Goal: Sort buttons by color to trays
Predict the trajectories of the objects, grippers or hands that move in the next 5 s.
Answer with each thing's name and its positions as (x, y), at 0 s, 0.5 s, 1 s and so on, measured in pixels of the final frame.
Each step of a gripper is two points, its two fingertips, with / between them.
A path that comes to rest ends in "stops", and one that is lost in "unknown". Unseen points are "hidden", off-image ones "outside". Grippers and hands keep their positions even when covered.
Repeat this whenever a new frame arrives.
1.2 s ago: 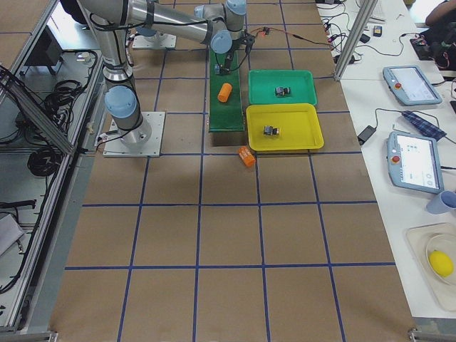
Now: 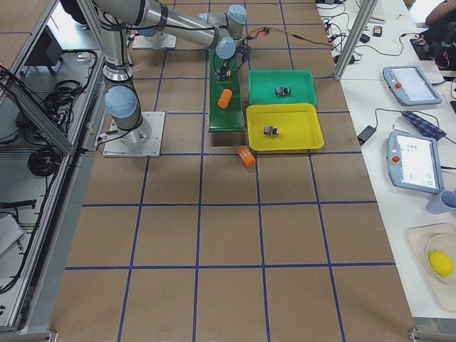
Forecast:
orange cylinder: (225, 98) (225, 102) (225, 105) (226, 108) (226, 111) (226, 114) (226, 117) (226, 121) (226, 125) (220, 140) (214, 155)
yellow push button: (224, 75) (232, 79) (244, 88) (263, 106) (274, 116) stops
green push button: hidden hidden hidden hidden hidden hidden (226, 65) (226, 68) (226, 71) (226, 73) (226, 76)
robot's right gripper: (225, 72)/(222, 80) (228, 73)/(227, 77) (252, 87)/(250, 91) (277, 103)/(276, 107) (277, 106)/(275, 115) (267, 85)/(263, 98) (239, 63)/(235, 77) (232, 61)/(227, 75) (233, 61)/(231, 74) (233, 64)/(231, 77) (229, 68)/(226, 80)

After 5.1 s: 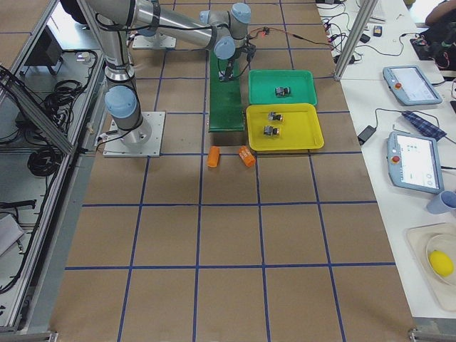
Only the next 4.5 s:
orange cylinder: (213, 157) (218, 157) (222, 158) stops
green push button: (226, 76) (226, 78) (233, 79) (250, 77) (260, 82) (269, 91) (275, 98) stops
robot's right gripper: (229, 68)/(226, 80) (227, 71)/(224, 83) (227, 78)/(226, 83) (245, 72)/(244, 77) (270, 85)/(269, 90) (275, 83)/(273, 94) (260, 65)/(258, 78) (230, 57)/(226, 70) (229, 55)/(225, 69) (228, 53)/(225, 67)

